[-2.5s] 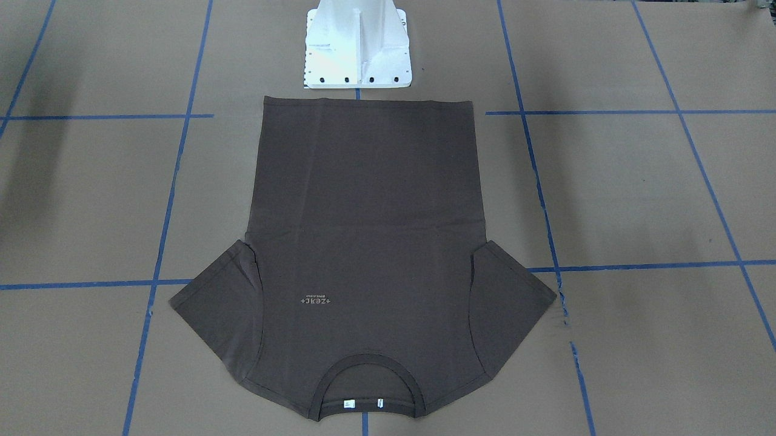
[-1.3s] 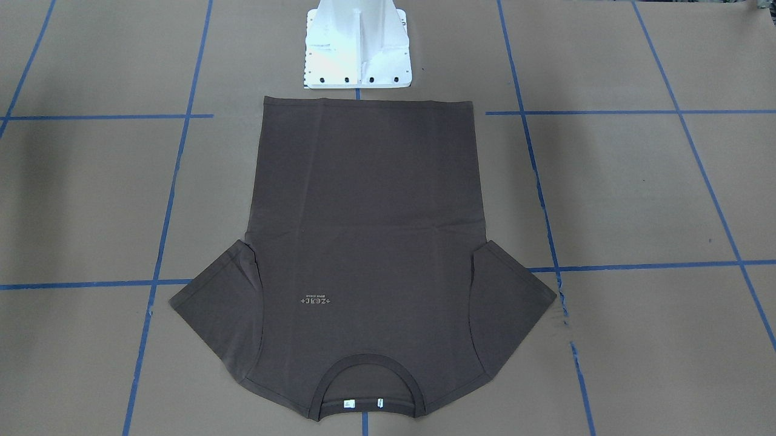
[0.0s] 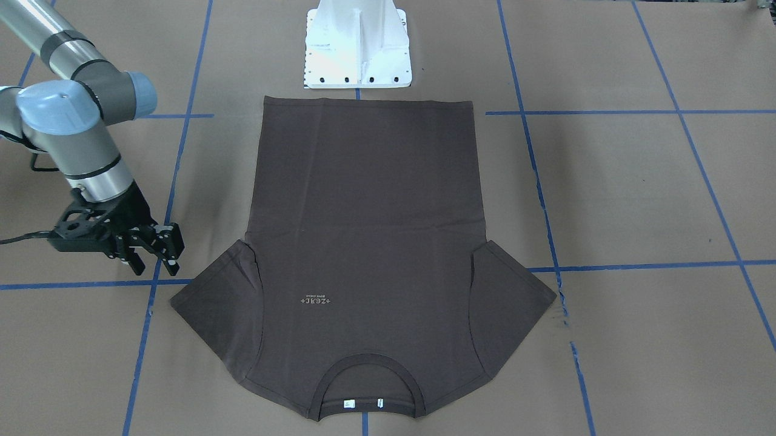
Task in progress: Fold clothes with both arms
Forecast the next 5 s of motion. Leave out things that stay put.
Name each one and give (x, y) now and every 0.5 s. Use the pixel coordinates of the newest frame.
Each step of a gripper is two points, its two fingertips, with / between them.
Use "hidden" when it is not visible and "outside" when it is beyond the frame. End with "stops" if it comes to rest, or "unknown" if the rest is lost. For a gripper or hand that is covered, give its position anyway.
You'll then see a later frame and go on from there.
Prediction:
robot's right gripper: (174, 273)/(142, 273) (193, 292)/(164, 291) (188, 300)/(159, 298) (193, 302)/(166, 300) (194, 304)/(166, 302) (193, 304)/(167, 302) (192, 305)/(167, 303) (185, 306)/(178, 305) (199, 308)/(198, 308) (255, 303)/(253, 303) (288, 300)/(287, 300)

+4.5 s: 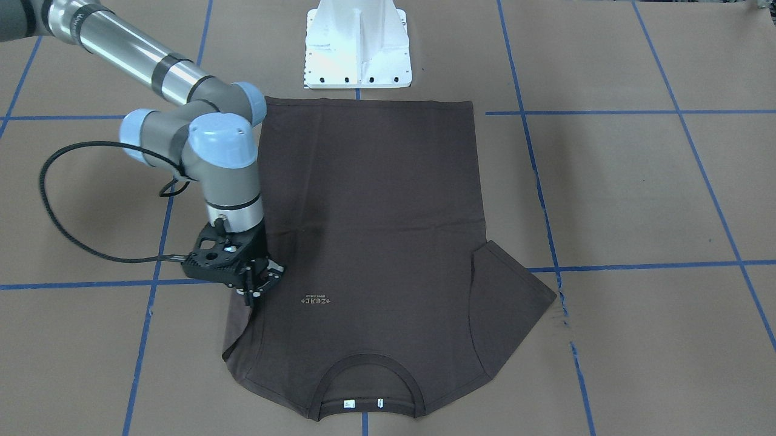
robot's left gripper: outside outside outside outside/(757, 192) (686, 260)/(643, 246) (580, 290)/(558, 290) (563, 299)/(541, 300) (557, 301)/(536, 302) stops
robot's right gripper: (252, 303)/(251, 303) (288, 300)/(286, 300) (307, 300)/(285, 296) (279, 296)/(225, 295) (162, 277)/(100, 287) (118, 272)/(58, 284) stops

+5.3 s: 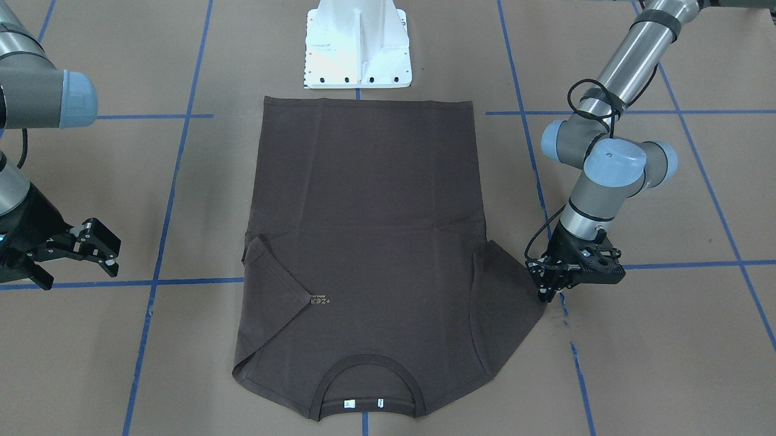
robot's left gripper: (546, 299)/(539, 299) (527, 298)/(525, 298) (480, 291)/(479, 291) (464, 293)/(463, 293) (457, 298)/(456, 298) (469, 294)/(448, 296) (496, 261)/(453, 259) (501, 192)/(461, 186) (483, 125)/(460, 126) (475, 106)/(459, 109) (473, 102)/(458, 105)
robot's right gripper: (115, 272)/(55, 285) (115, 273)/(55, 285) (116, 273)/(55, 285) (116, 273)/(56, 285) (116, 273)/(56, 285) (139, 267)/(82, 276) (230, 216)/(181, 218) (270, 146)/(232, 143) (277, 113)/(246, 110) (280, 107)/(250, 104) (281, 106)/(251, 103)

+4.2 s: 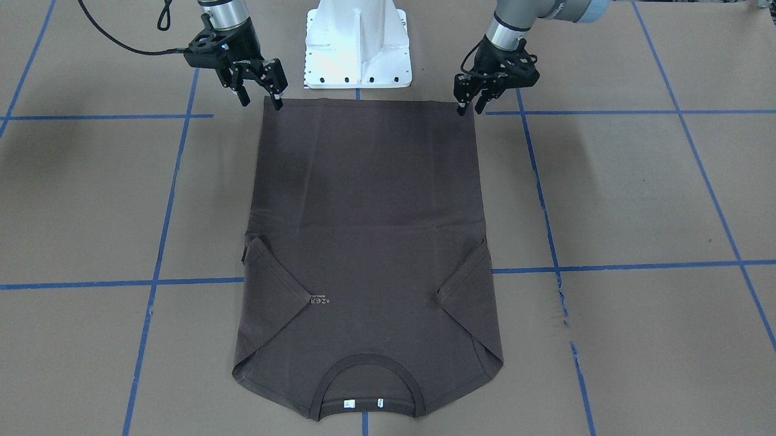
robot's left gripper: (476, 114)/(460, 116) (474, 104)/(458, 107) (473, 102)/(458, 105) (473, 103)/(460, 105) (471, 103)/(460, 105) (470, 103)/(461, 105) (464, 104)/(464, 104) (457, 102)/(457, 102) stops
robot's right gripper: (279, 109)/(249, 106) (281, 106)/(250, 103) (281, 106)/(251, 103) (281, 106)/(251, 103) (281, 105)/(251, 103) (281, 106)/(251, 103) (281, 106)/(252, 104) (287, 105)/(265, 99) (281, 102)/(263, 96) (277, 108)/(261, 102) (274, 107)/(267, 105)

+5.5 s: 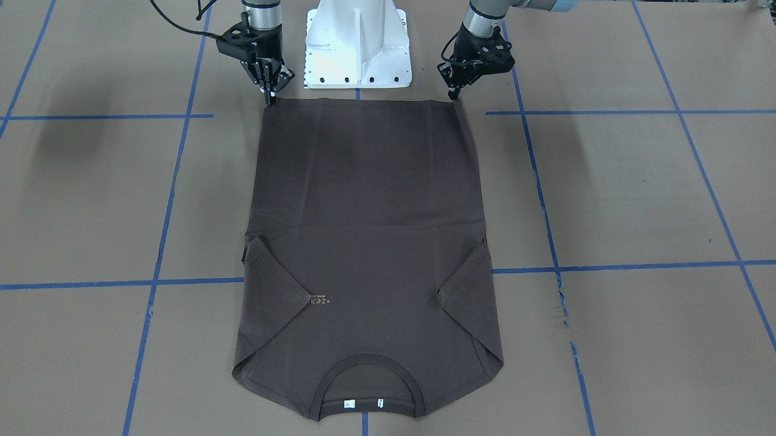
dark brown T-shirt: (366, 256) (364, 217) (363, 181) (366, 215) (369, 240) (373, 247) stops
robot's left gripper: (451, 99)/(451, 99) (447, 39)/(447, 39) (451, 8)/(451, 8) (475, 79)/(475, 79) (503, 167)/(503, 167) (509, 244)/(509, 244) (511, 271)/(510, 271) (511, 273)/(511, 273) (525, 268)/(499, 268) (539, 205)/(496, 203) (498, 169)/(478, 169)
robot's right gripper: (272, 104)/(271, 104) (261, 63)/(260, 63) (242, 22)/(241, 22) (235, 87)/(234, 86) (235, 195)/(234, 194) (255, 259)/(254, 259) (256, 281)/(255, 281) (247, 290)/(246, 289) (254, 296)/(230, 289) (260, 291)/(214, 279) (259, 289)/(212, 278)

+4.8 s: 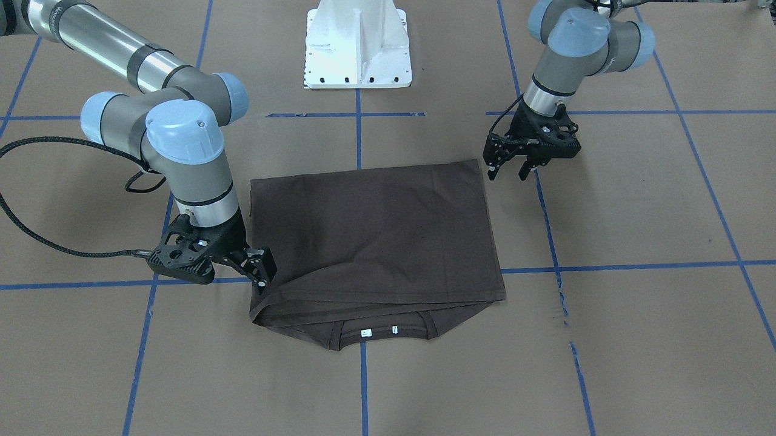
dark brown T-shirt: (375, 252) (375, 252) (381, 254) (393, 258) (404, 262) (430, 284) (456, 308) (461, 313) stops
robot's left gripper: (522, 178)/(488, 177) (487, 164)/(470, 165) (474, 168)/(461, 169) (470, 170)/(469, 170) (508, 196)/(508, 196) (575, 284)/(574, 284) (590, 368)/(589, 368) (620, 384)/(612, 384) (641, 359)/(593, 354) (626, 350)/(574, 342) (622, 348)/(571, 341)
robot's right gripper: (260, 290)/(214, 279) (258, 288)/(211, 277) (256, 288)/(210, 277) (255, 288)/(209, 277) (255, 288)/(209, 276) (256, 288)/(210, 276) (257, 286)/(211, 275) (273, 279)/(227, 268) (325, 279)/(280, 268) (364, 282)/(324, 274) (366, 278)/(334, 272)

